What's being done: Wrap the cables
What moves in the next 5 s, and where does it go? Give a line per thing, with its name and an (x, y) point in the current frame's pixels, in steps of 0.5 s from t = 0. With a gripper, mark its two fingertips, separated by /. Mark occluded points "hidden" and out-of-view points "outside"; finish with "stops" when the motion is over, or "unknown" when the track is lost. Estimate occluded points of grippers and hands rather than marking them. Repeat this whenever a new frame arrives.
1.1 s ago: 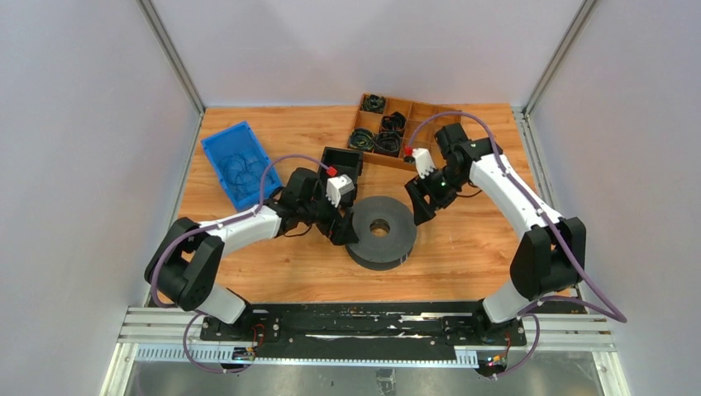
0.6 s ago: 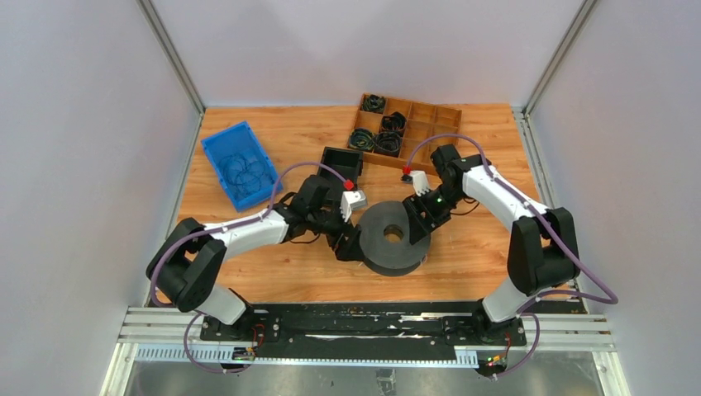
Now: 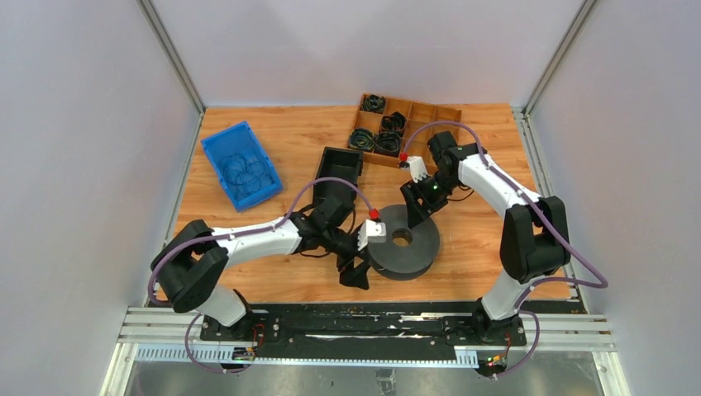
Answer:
dark gray cable spool: (402, 242) (403, 242) (402, 242) (400, 243) (402, 243) (406, 242) (407, 242) (401, 247) (394, 249) (388, 249) (386, 249)
robot's left gripper: (369, 261)/(369, 288) (368, 259)/(367, 288) (365, 252)/(365, 282) (362, 248)/(364, 278) (364, 241)/(367, 271) (371, 237)/(373, 267) (372, 236)/(375, 266) (373, 234)/(377, 263) stops
robot's right gripper: (410, 226)/(422, 217) (429, 226)/(448, 218) (423, 244)/(440, 241) (422, 247)/(431, 246) (422, 246)/(435, 246) (428, 246)/(442, 244) (433, 247)/(448, 244) (431, 249)/(438, 250) (424, 250)/(428, 252) (417, 247)/(422, 252) (421, 233)/(430, 236)

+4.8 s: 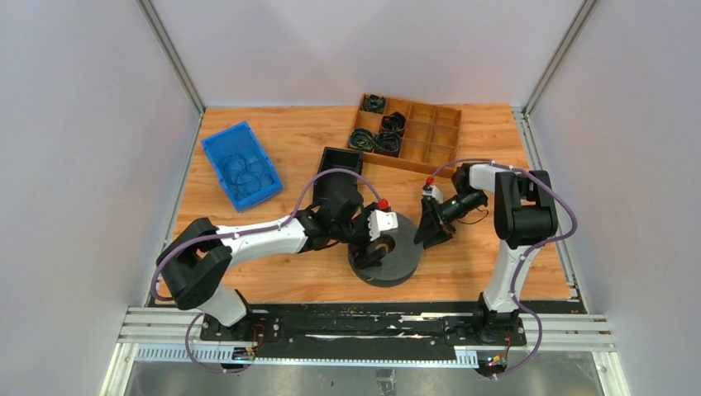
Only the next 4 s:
dark gray cable spool: (386, 249) (386, 248) (384, 247) (391, 250) (399, 252) stops
robot's left gripper: (378, 234)/(382, 264) (374, 228)/(380, 258) (352, 216)/(363, 240) (362, 232)/(370, 254) (362, 244)/(366, 268) (312, 154)/(334, 176) (246, 138)/(279, 143) (250, 135)/(283, 144) (254, 138)/(287, 148)
robot's right gripper: (416, 242)/(423, 247) (428, 222)/(439, 223) (440, 208)/(455, 203) (451, 197)/(469, 190) (453, 189)/(471, 182) (469, 163)/(496, 155) (474, 158)/(505, 151) (479, 159)/(512, 152) (480, 158)/(512, 151)

